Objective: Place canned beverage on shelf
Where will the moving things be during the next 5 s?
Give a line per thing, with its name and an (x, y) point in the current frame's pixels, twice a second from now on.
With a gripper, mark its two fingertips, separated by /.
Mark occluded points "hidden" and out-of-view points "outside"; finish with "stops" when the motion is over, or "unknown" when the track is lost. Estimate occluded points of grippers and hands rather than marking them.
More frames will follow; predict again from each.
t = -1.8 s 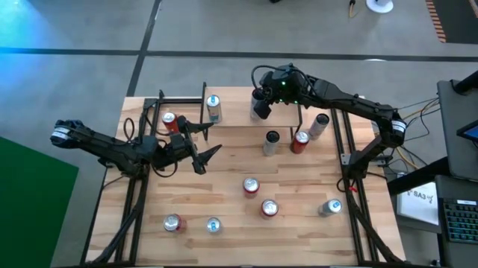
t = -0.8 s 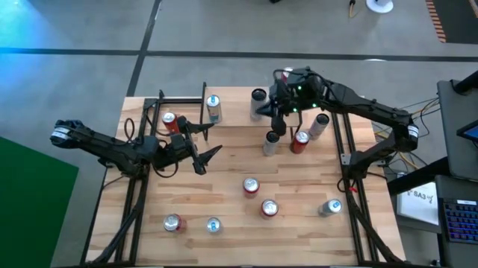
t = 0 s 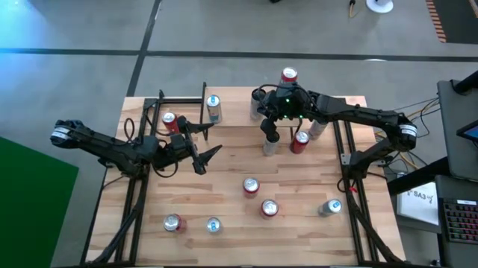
tall silver can with black lid: (258, 105) (258, 103) (258, 100) (258, 99) (258, 96) (258, 92) stops
robot's right gripper: (257, 110)/(257, 110) (256, 108)/(256, 108) (258, 106)/(258, 106) (260, 108)/(260, 108) (259, 105)/(259, 105) (257, 103)/(257, 103) (261, 106)/(261, 106) (259, 102)/(259, 102) stops

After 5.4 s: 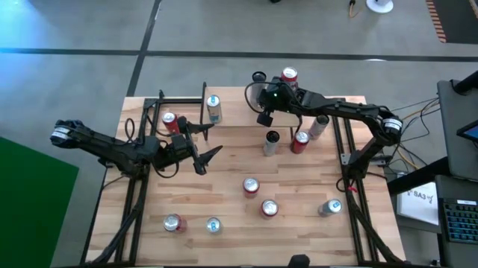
robot's left gripper: (215, 125)/(223, 145) (215, 125)/(223, 145) (215, 125)/(223, 145) (215, 125)/(223, 145) (215, 125)/(223, 145) (215, 125)/(223, 145) (215, 125)/(223, 145) (215, 125)/(223, 145) (222, 137)/(226, 157) (226, 150)/(232, 170) (215, 181)/(216, 202)
robot's right gripper: (258, 99)/(258, 99) (258, 97)/(258, 97) (257, 96)/(257, 96) (257, 95)/(257, 95) (258, 94)/(258, 94) (257, 93)/(257, 93) (258, 92)/(258, 92) (255, 96)/(255, 96) (265, 113)/(265, 113) (274, 138)/(274, 138) (281, 153)/(281, 153)

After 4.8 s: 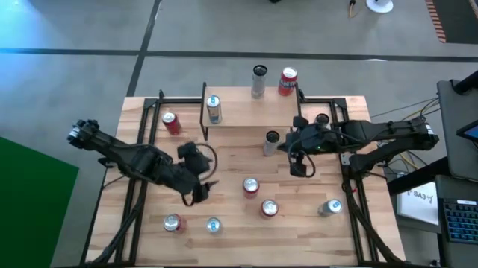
robot's left gripper: (212, 161)/(217, 181) (198, 195)/(200, 216) (174, 207)/(177, 228) (167, 213)/(170, 234) (167, 210)/(170, 232) (169, 215)/(171, 237) (170, 211)/(171, 232) (169, 211)/(171, 229) (171, 213)/(171, 232) (171, 211)/(173, 230) (171, 214)/(174, 236)
robot's right gripper: (277, 149)/(277, 149) (286, 163)/(286, 163) (292, 180)/(292, 180) (295, 186)/(295, 186) (294, 185)/(294, 185) (292, 183)/(292, 183) (290, 182)/(290, 182) (289, 183)/(289, 183) (287, 179)/(287, 179) stops

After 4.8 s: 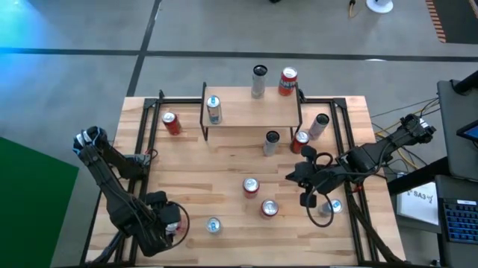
dark red soda can: (175, 223) (175, 223) (176, 225) (176, 225) (176, 223) (193, 202) (215, 158) (224, 141) (233, 125) (237, 126) (242, 126)
robot's left gripper: (171, 212)/(174, 233) (171, 212)/(174, 234) (173, 213)/(176, 234) (174, 216)/(176, 233) (174, 216)/(176, 233) (194, 192)/(194, 210) (212, 138)/(212, 156) (223, 121)/(224, 137) (233, 110)/(233, 127) (237, 116)/(235, 132) (243, 115)/(241, 131)
robot's right gripper: (286, 178)/(286, 178) (285, 178)/(285, 178) (285, 178)/(285, 178) (284, 179)/(284, 179) (284, 179)/(284, 179) (283, 180)/(283, 180) (283, 181)/(283, 180) (283, 180)/(283, 180) (282, 178)/(282, 178) (282, 179)/(282, 179) (272, 156)/(272, 156)

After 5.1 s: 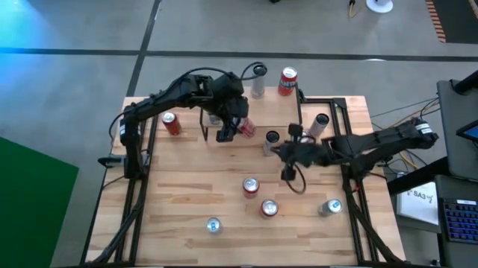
dark red soda can: (243, 126) (238, 127) (243, 126) (247, 124) (248, 123) (246, 119) (245, 114) (244, 112) (243, 111) stops
robot's left gripper: (243, 116)/(240, 132) (235, 116)/(234, 133) (239, 117)/(239, 133) (244, 112)/(244, 129) (244, 112)/(245, 129) (237, 101)/(238, 124) (213, 94)/(218, 117) (209, 125)/(213, 147) (201, 137)/(203, 156) (197, 142)/(197, 161) (196, 141)/(196, 160)
robot's right gripper: (270, 148)/(270, 148) (263, 126)/(263, 126) (257, 137)/(260, 123) (248, 137)/(253, 117) (244, 129)/(248, 114) (245, 127)/(250, 113) (242, 119)/(248, 107) (240, 119)/(246, 107) (241, 116)/(248, 104) (236, 118)/(243, 107) (236, 117)/(244, 106)

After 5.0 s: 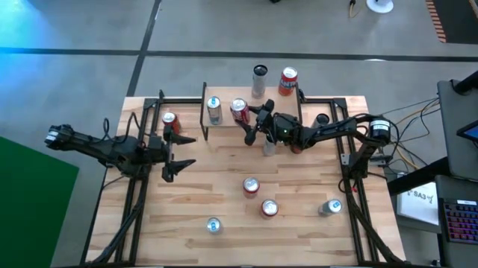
robot's right gripper: (236, 117)/(244, 106) (238, 115)/(246, 104) (239, 115)/(248, 104) (239, 116)/(248, 105) (239, 116)/(249, 104) (241, 113)/(252, 101) (244, 108)/(255, 96) (251, 108)/(261, 95) (253, 111)/(258, 103) (252, 105)/(253, 104) (245, 102)/(245, 102)

